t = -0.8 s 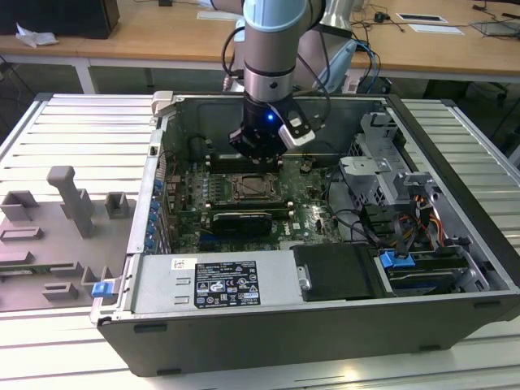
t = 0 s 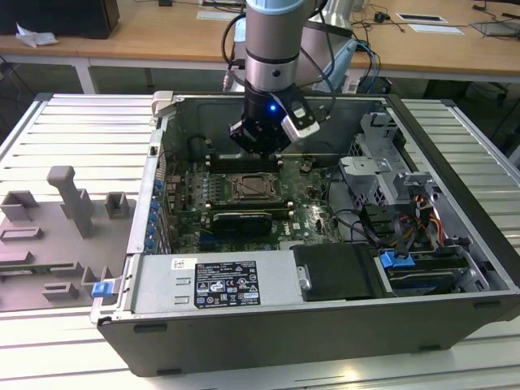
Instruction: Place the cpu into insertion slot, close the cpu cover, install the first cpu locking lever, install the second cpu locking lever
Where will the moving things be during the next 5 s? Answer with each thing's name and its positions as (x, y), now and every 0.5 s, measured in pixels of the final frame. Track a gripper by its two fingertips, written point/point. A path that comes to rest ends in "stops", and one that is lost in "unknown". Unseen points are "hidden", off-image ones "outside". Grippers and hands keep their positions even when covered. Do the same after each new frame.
metal cpu locking lever: (267, 191) (267, 191) (267, 191) (267, 191) (267, 191) (262, 192) (258, 193) (255, 194) (252, 196) stops
gripper: (263, 168)/(263, 168) (265, 175)/(264, 175) (266, 184)/(266, 184) (266, 186)/(265, 187) (264, 192)/(264, 192) (254, 194)/(254, 194) (250, 199)/(249, 199) (244, 200)/(243, 200) (239, 201)/(238, 201) stops

